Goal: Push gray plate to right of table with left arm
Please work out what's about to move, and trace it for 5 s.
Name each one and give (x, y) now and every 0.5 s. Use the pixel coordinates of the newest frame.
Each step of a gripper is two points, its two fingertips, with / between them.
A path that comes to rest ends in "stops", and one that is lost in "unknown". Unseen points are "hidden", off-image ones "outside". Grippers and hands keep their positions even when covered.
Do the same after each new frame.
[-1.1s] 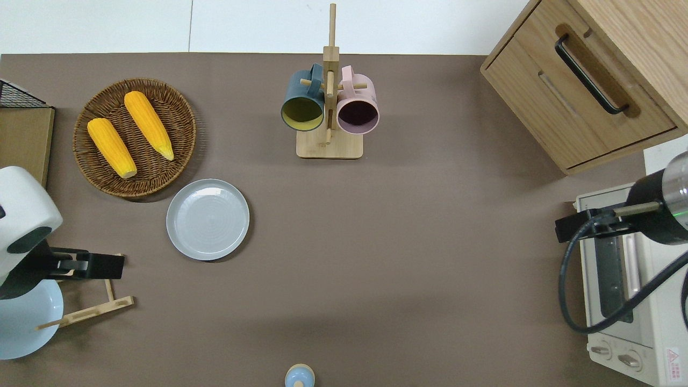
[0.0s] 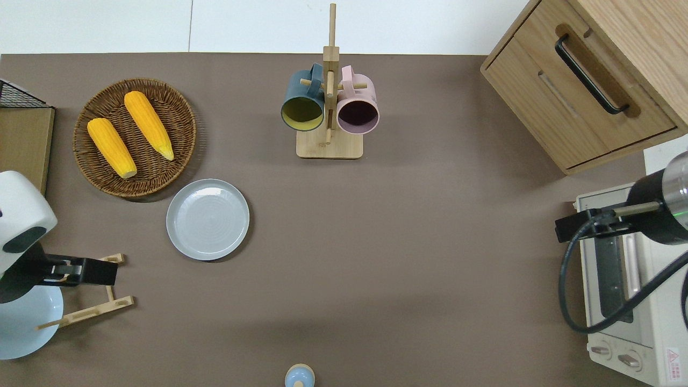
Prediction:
gray plate: (208, 219) (208, 219) (208, 219) (208, 219) (208, 219) (208, 219) (208, 219) (209, 230) (210, 232) (222, 235) (257, 236)
robot's left gripper: (112, 278)/(47, 275) (130, 267)/(71, 265) (154, 257)/(102, 252) (171, 253)/(125, 249) (178, 245)/(138, 241) (188, 237)/(150, 234) (185, 237)/(160, 235) (175, 234)/(172, 234) (174, 233)/(174, 233) (187, 234)/(186, 234) (221, 238)/(220, 238)

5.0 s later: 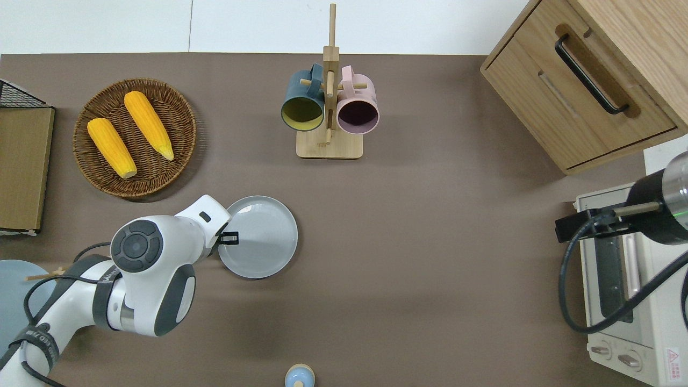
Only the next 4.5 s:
gray plate: (257, 236) (296, 244) (338, 258) (366, 259) (394, 259) (399, 259) stops
robot's left gripper: (221, 238)/(220, 238) (259, 248)/(258, 248) (297, 263)/(297, 263) (330, 266)/(330, 266) (355, 267)/(354, 267) (365, 268)/(356, 270) (368, 265)/(332, 271) (334, 258)/(293, 262) (280, 259)/(233, 259) (209, 265)/(158, 262)

